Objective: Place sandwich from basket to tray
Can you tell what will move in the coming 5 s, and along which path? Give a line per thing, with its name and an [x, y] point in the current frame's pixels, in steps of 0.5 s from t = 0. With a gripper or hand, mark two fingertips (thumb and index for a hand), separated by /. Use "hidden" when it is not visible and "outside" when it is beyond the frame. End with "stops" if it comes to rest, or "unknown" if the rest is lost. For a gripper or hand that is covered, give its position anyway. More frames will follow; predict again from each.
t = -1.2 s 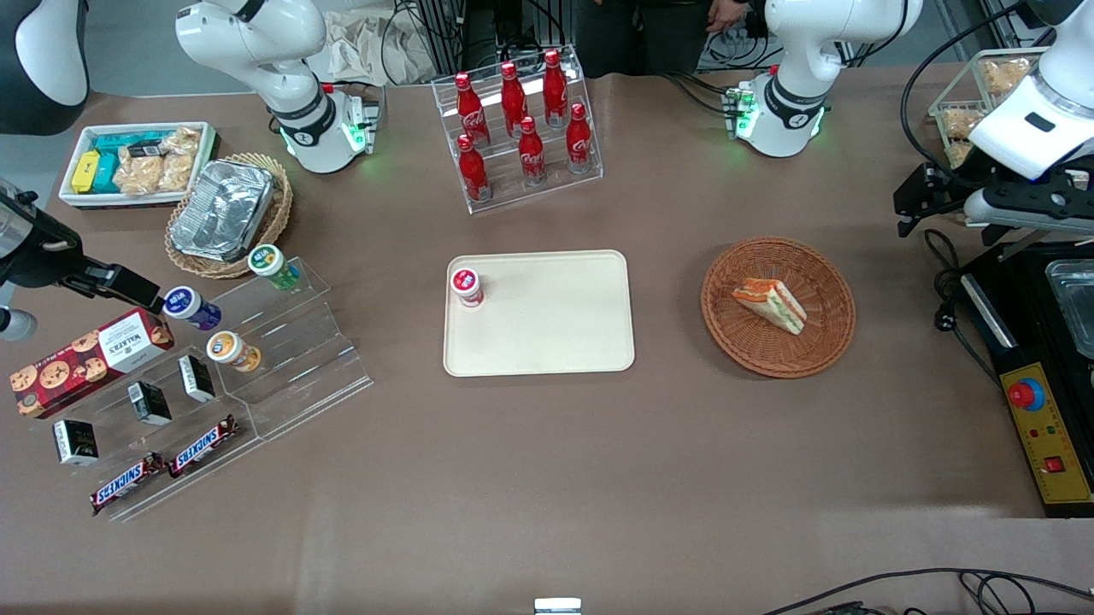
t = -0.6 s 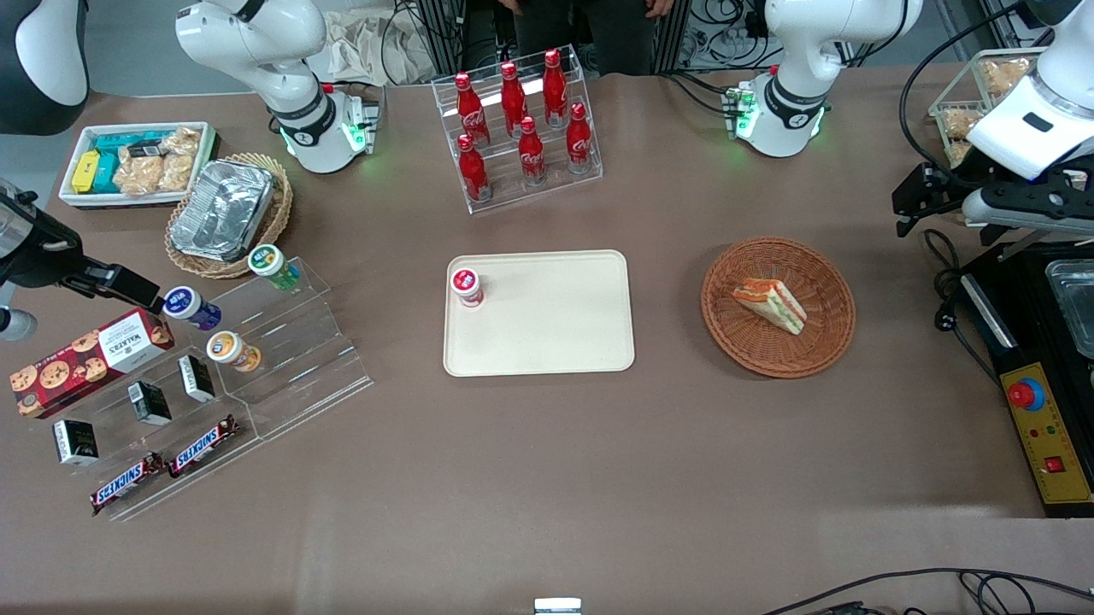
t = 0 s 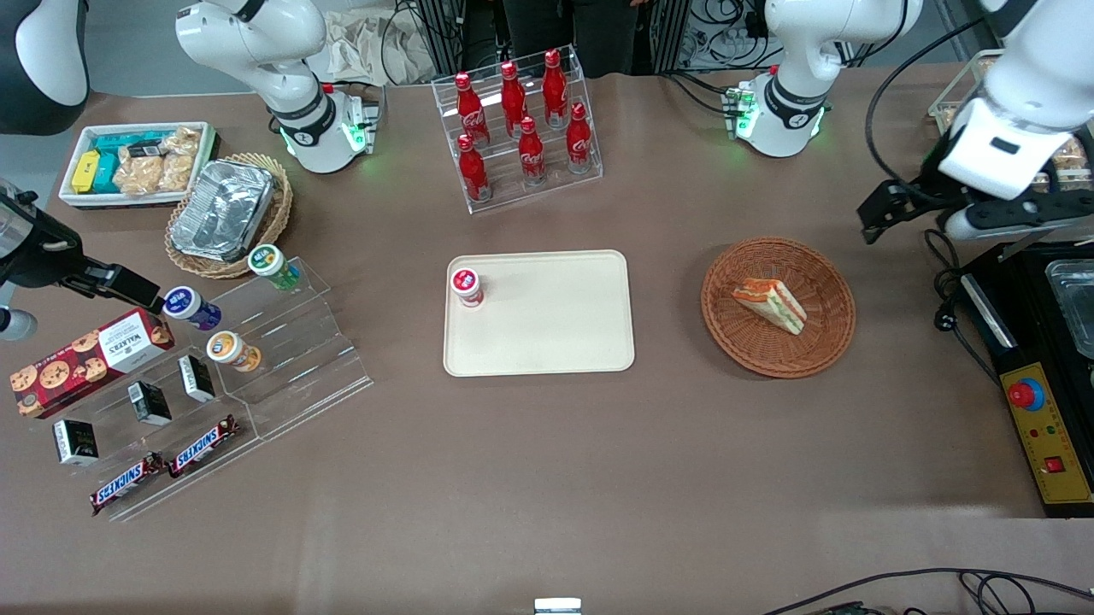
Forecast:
wrapped triangular sandwich: [771, 304] [771, 304] [771, 304] [771, 304] [771, 304] [771, 304] [770, 305] [769, 308] [777, 302] [756, 283] [679, 273]
human hand on the left: outside [517, 10]/[513, 20] [547, 10]/[542, 21] outside outside outside outside outside outside outside outside
human hand on the right: [632, 2]/[636, 7] [672, 2]/[675, 9] [685, 11]/[687, 21] outside outside outside outside outside outside outside outside
gripper: [869, 240]/[936, 230] [832, 248]/[883, 219] [807, 274]/[840, 235] [785, 294]/[811, 257] [779, 302]/[802, 265] [770, 314]/[791, 278] [765, 320]/[784, 287] [766, 315]/[774, 301] [777, 305]/[782, 297] [766, 284]/[775, 277] [664, 251]/[676, 249]

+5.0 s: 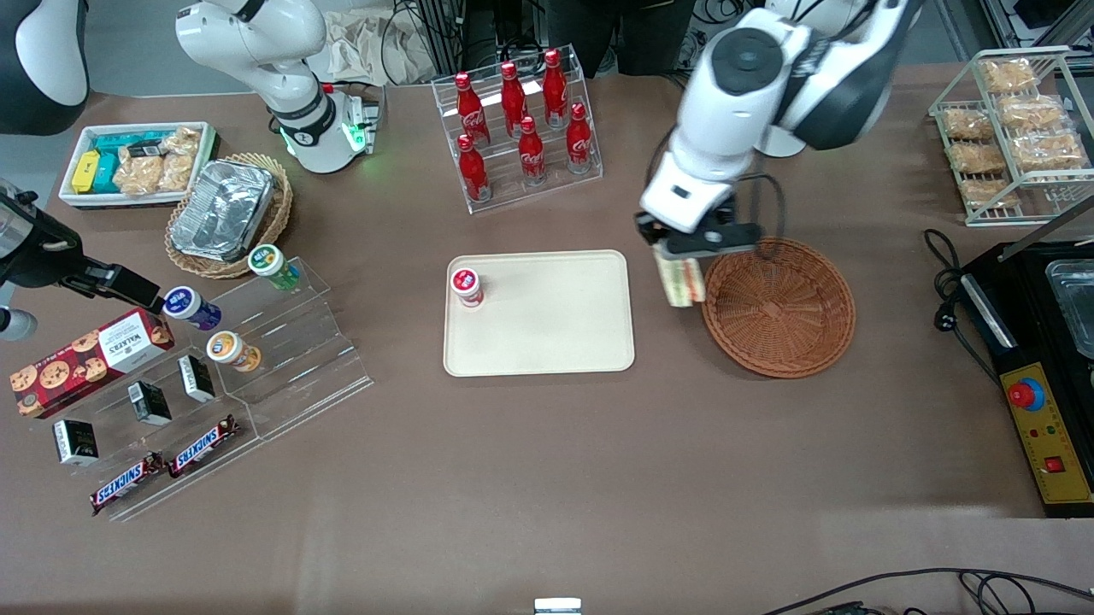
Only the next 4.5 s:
wrapped triangular sandwich: [679, 273] [633, 286] [610, 302] [607, 310] stops
gripper: [664, 251]/[676, 249] [609, 261]/[620, 261] [601, 285]/[610, 286] [599, 297]/[611, 297] [587, 297]/[625, 299] [596, 299]/[646, 297] [681, 292]/[741, 281] [784, 282]/[852, 275] [887, 232]/[958, 232] [868, 248]/[939, 252]

